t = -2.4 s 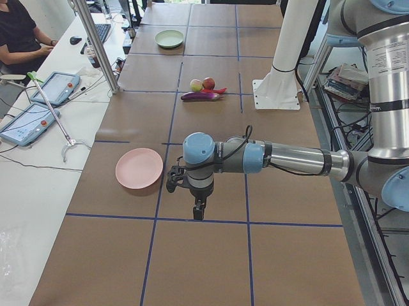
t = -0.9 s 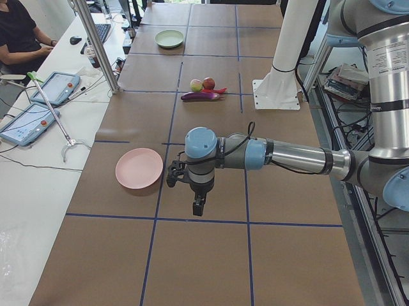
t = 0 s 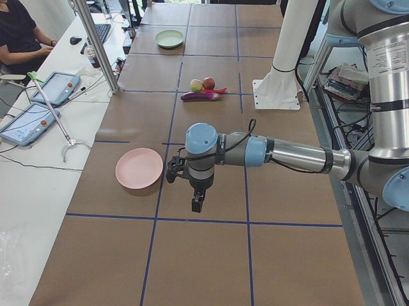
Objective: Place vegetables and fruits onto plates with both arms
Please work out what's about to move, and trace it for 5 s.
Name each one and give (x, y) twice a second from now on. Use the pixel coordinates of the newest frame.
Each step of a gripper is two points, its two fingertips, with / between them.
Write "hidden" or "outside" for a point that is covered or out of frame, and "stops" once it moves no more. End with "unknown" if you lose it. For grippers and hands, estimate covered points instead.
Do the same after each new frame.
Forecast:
red apple: (209, 84) (209, 84) (209, 84) (209, 84) (209, 84) (209, 84) (209, 83) (210, 82) (214, 68) (201, 53) (186, 41)
robot's left gripper: (198, 210)/(204, 188) (197, 208)/(203, 187) (197, 207)/(203, 185) (197, 207)/(203, 186) (197, 207)/(203, 185) (197, 207)/(204, 185) (198, 207)/(204, 186) (197, 206)/(204, 185) (193, 189)/(200, 170) (190, 152)/(194, 136) (194, 122)/(199, 108)
robot's right gripper: (221, 5)/(219, 1) (211, 19)/(211, 15) (205, 44)/(207, 40) (206, 68)/(213, 63) (204, 80)/(212, 74) (206, 84)/(214, 78) (205, 88)/(214, 82) (207, 87)/(213, 82) (213, 73)/(219, 67) (201, 57)/(205, 51) (181, 45)/(184, 38)

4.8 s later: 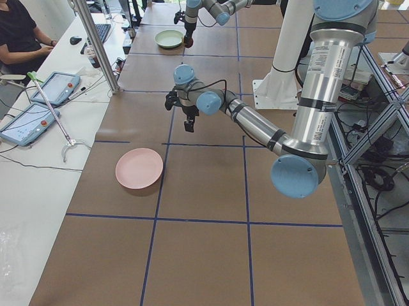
red apple: (189, 42) (182, 39) (175, 37) (172, 36) (173, 38) stops
purple eggplant: hidden hidden hidden (201, 96) (201, 97) (197, 99) (175, 112) (153, 124) (139, 141) (130, 161) (125, 174)
robot's left gripper: (192, 133)/(197, 118) (199, 110)/(203, 97) (204, 104)/(207, 94) (211, 102)/(213, 92) (212, 102)/(215, 93) (211, 99)/(212, 95) (192, 98)/(193, 94) (170, 120)/(170, 116) (148, 151)/(148, 147) (140, 168)/(141, 164) (138, 168)/(143, 155)
robot's right gripper: (188, 48)/(191, 40) (173, 41)/(175, 34) (170, 37)/(172, 30) (170, 38)/(173, 29) (170, 39)/(173, 31) (170, 39)/(172, 32) (175, 47)/(180, 42) (187, 61)/(193, 57) (195, 72)/(202, 68) (195, 81)/(203, 77) (190, 87)/(198, 82)

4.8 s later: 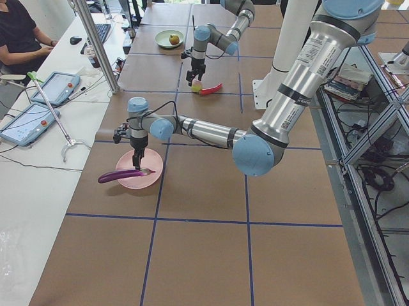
yellow-green peach: (196, 85) (196, 85) (196, 85) (195, 84) (195, 83) (179, 61) (164, 40) (164, 39) stops
red chili pepper: (210, 90) (210, 90) (210, 90) (210, 90) (210, 90) hidden hidden hidden hidden (210, 91) (197, 93)
robot's left gripper: (138, 169)/(142, 158) (138, 166)/(142, 152) (138, 162)/(142, 149) (139, 160)/(142, 146) (154, 144)/(155, 130) (183, 120)/(182, 107) (204, 108)/(202, 96) (215, 100)/(211, 89) (217, 96)/(212, 87) (214, 95)/(211, 86) (210, 91)/(209, 89)
robot's right gripper: (190, 87)/(199, 82) (190, 86)/(199, 80) (192, 86)/(200, 80) (194, 89)/(202, 83) (191, 86)/(198, 81) (177, 69)/(182, 64) (161, 42)/(166, 36) (159, 30)/(162, 23) (163, 33)/(167, 27) stops

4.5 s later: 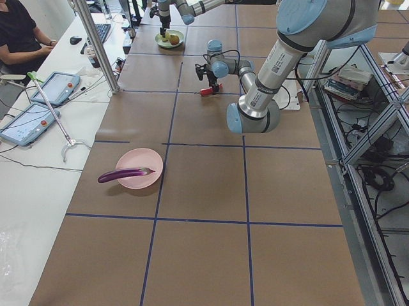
red chili pepper: (210, 91) (196, 94) (182, 97) (167, 117) (151, 144) (143, 162) (144, 168) stops
robot's left gripper: (214, 95)/(211, 86) (209, 90)/(208, 88) (187, 94)/(186, 91) (159, 125)/(160, 122) (143, 161)/(144, 158) (143, 161)/(144, 157) (130, 160)/(134, 144) (133, 168)/(140, 150) (165, 182)/(174, 163) (188, 201)/(195, 180) (192, 206)/(197, 184)
robot's right gripper: (165, 38)/(169, 30) (164, 35)/(168, 27) (171, 28)/(174, 22) (184, 25)/(187, 20) (187, 24)/(190, 19) (187, 25)/(190, 20) (187, 21)/(190, 16) (192, 4)/outside outside outside outside

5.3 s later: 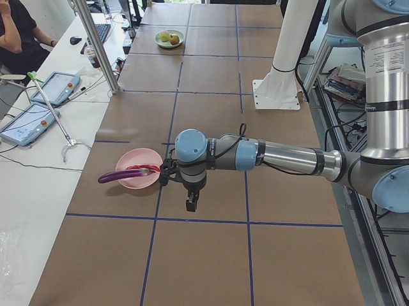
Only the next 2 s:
robot's left gripper: (193, 207)/(198, 185) (196, 211)/(200, 188) (202, 218)/(206, 195) (201, 214)/(205, 192) (201, 213)/(205, 191)

